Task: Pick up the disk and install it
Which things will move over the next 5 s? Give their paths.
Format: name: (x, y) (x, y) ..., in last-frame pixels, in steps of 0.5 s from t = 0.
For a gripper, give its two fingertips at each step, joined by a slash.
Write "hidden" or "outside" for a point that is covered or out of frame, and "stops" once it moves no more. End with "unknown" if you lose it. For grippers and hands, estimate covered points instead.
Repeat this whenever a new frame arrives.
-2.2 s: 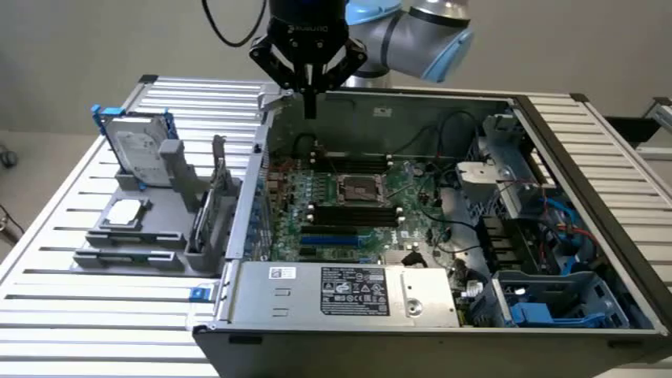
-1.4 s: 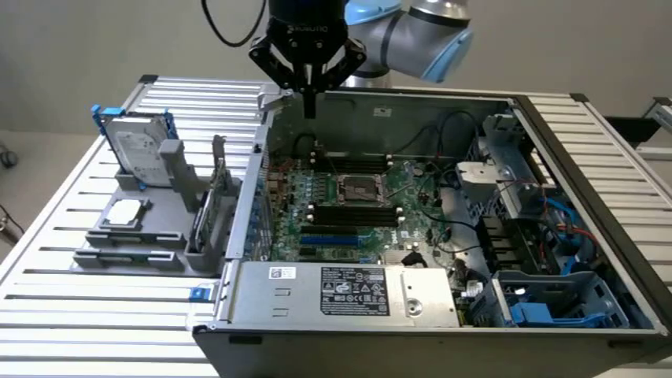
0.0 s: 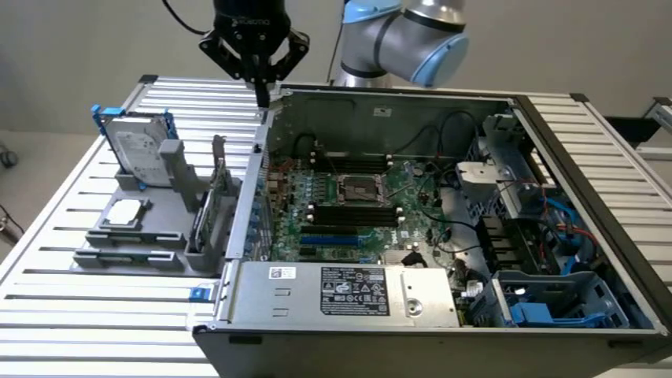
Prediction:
gripper: (266, 105)/(265, 105) (250, 103)/(249, 103) (233, 101)/(232, 101) (217, 99)/(216, 99) (202, 96)/(201, 96) (186, 93)/(186, 93) (172, 91)/(171, 91) (156, 89)/(156, 89) (140, 88)/(140, 88) (126, 87)/(126, 87) (123, 86)/(122, 86)

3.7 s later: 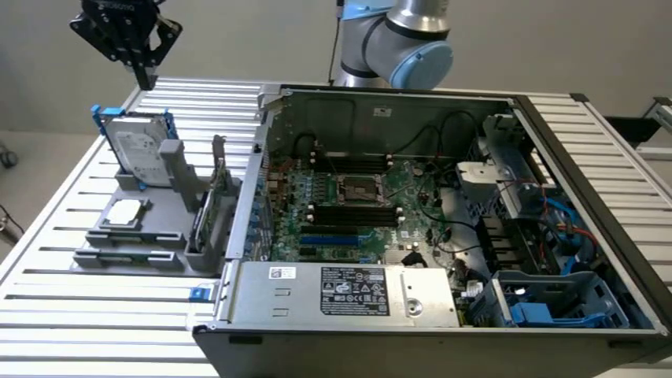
gripper: (150, 89)/(149, 89) (134, 88)/(134, 88) (123, 86)/(123, 86) stops

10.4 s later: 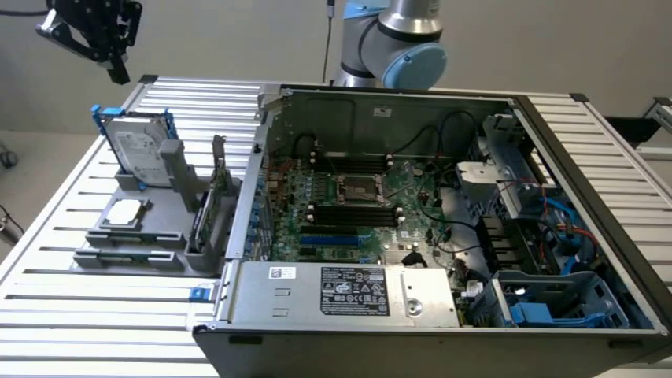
gripper: (122, 83)/(122, 83) (122, 85)/(122, 85) (123, 86)/(123, 86) (124, 87)/(123, 87) (124, 87)/(124, 88) (124, 88)/(123, 88) (121, 87)/(120, 88) (118, 87)/(118, 87) (117, 88)/(117, 88) (115, 91)/(115, 91) (110, 92)/(110, 92)

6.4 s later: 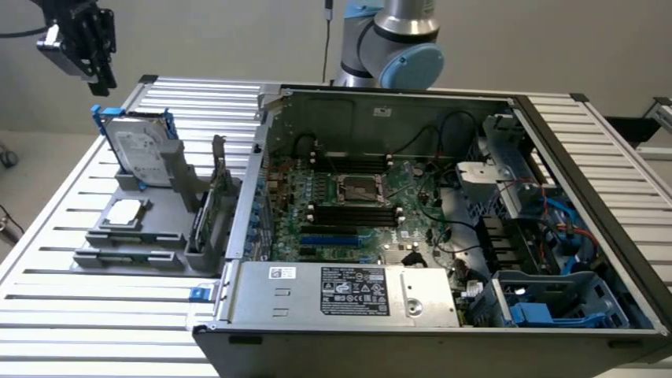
gripper: (109, 90)/(104, 96) (112, 87)/(101, 99) (114, 91)/(103, 105) (116, 97)/(105, 111) (118, 103)/(107, 117) (120, 109)/(109, 123) (122, 114)/(111, 128) (124, 119)/(114, 133) (126, 123)/(116, 137) (128, 128)/(118, 142) (129, 131)/(120, 145)

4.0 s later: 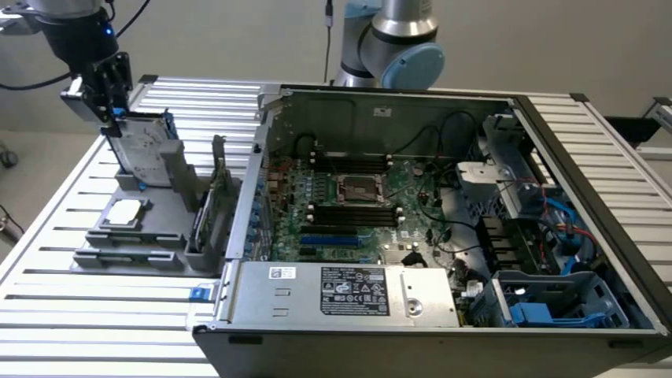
gripper: (126, 123)/(116, 137) (128, 128)/(118, 142) (129, 131)/(120, 145) (130, 131)/(120, 146) (130, 132)/(120, 146) (130, 133)/(120, 147) stops

